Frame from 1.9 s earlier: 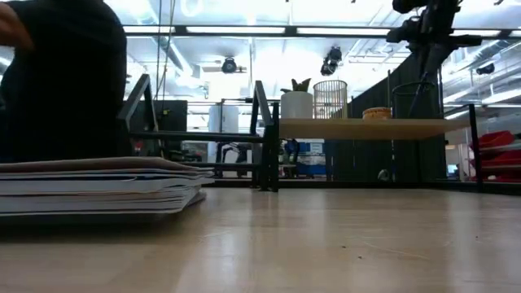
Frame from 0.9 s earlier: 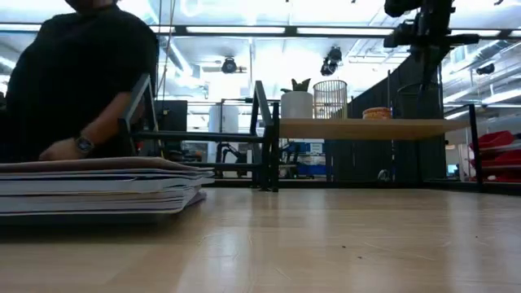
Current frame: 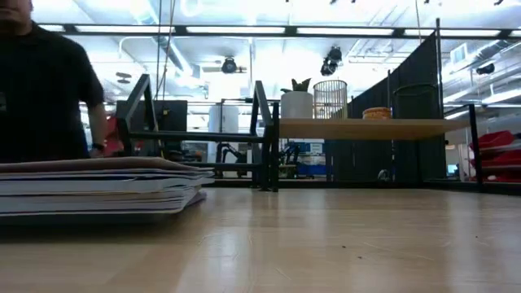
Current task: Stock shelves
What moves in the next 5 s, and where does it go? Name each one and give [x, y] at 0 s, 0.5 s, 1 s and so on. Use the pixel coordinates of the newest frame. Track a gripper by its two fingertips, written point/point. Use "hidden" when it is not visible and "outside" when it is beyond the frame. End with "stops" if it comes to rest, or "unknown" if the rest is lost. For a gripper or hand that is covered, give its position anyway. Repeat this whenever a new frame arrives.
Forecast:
purple pen: hidden hidden [256, 155] [241, 187] [240, 199] stops
right gripper: outside [285, 40]/[291, 45] [257, 112]/[265, 119] [230, 104]/[243, 124] [289, 37]/[300, 52] [321, 42]/[328, 52] [338, 47]/[349, 59] [334, 64]/[347, 79] [335, 90]/[352, 100] [328, 102]/[349, 109] [318, 111]/[343, 116]

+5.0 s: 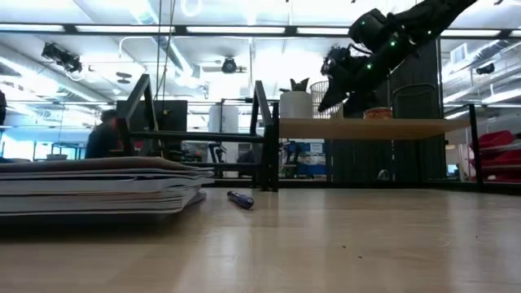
gold wire cup: [327, 103] [327, 100] [335, 82] [339, 75] [306, 119] [264, 159] stops
right gripper: [318, 111]/[343, 116] [317, 103]/[343, 111] [327, 81]/[353, 90] [331, 70]/[359, 81] [294, 117]/[324, 126] [253, 153]/[284, 159] [288, 101]/[301, 120] [319, 27]/[326, 56] [311, 78]/[318, 91] [297, 112]/[310, 116] [290, 108]/[308, 114]

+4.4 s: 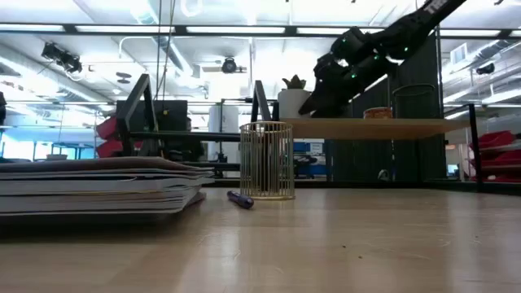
succulent in white pot: [294, 101] [292, 100] [291, 99] [303, 57] [361, 35] [372, 136] [339, 160] [333, 164] stops
right gripper: [299, 112]/[311, 116] [291, 109]/[309, 115] [284, 106]/[306, 113] [296, 58]/[317, 69] [363, 28]/[388, 51] [372, 144]/[394, 148] [333, 158]/[361, 162] [369, 159]/[361, 166] [374, 50]/[368, 81] [389, 99]/[361, 98] [388, 108]/[361, 107]

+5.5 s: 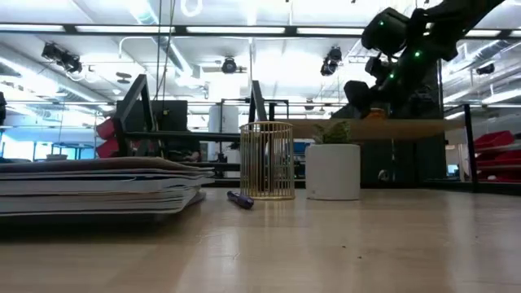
purple pen: [240, 199] [240, 199] [240, 199] [240, 199] [240, 199] [240, 199] [240, 199] [212, 200] stops
orange patterned tin: [373, 116] [364, 109] [356, 103] [343, 66] [372, 10] [398, 51] [316, 143] [275, 188] stops
right gripper: [388, 116]/[361, 116] [377, 112]/[352, 110] [367, 108]/[342, 104] [353, 73]/[331, 67] [385, 12]/[356, 10] [415, 50]/[382, 54] [321, 158]/[309, 148] [261, 164]/[270, 161] [297, 0]/[300, 4] outside outside

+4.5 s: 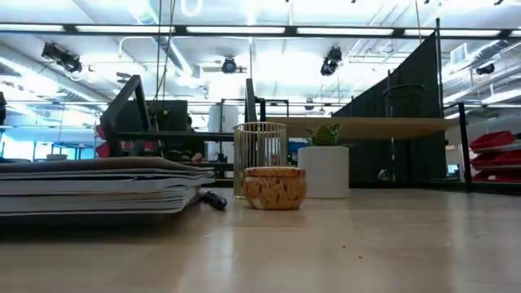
black mesh cup: [405, 105] [405, 105] [405, 104] [413, 95] [428, 81] [449, 119] [463, 160] stops
right gripper: outside outside [392, 99]/[396, 100] [402, 83]/[407, 83] [420, 55]/[424, 55] [448, 89]/[454, 86] [469, 108]/[456, 100] [463, 55]/[427, 42] [440, 21]/[427, 19] [416, 3]/[414, 12] [399, 18]/[395, 31]

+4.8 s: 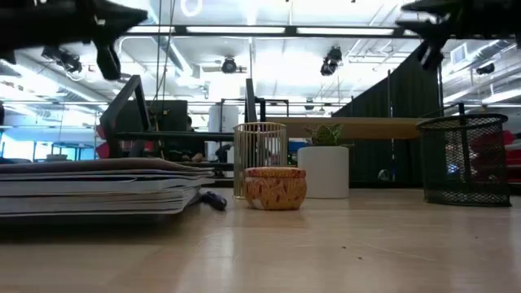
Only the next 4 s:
left gripper: [147, 13]/[146, 18] [150, 34]/[148, 38] [152, 54]/[150, 58] [153, 67]/[151, 70] [144, 47]/[142, 51] [136, 31]/[135, 35] stops
right gripper: [401, 7]/[395, 23] [396, 33]/[394, 44] [392, 59]/[394, 66] [414, 45]/[406, 59] [432, 33]/[421, 47] [443, 25]/[430, 40] stops

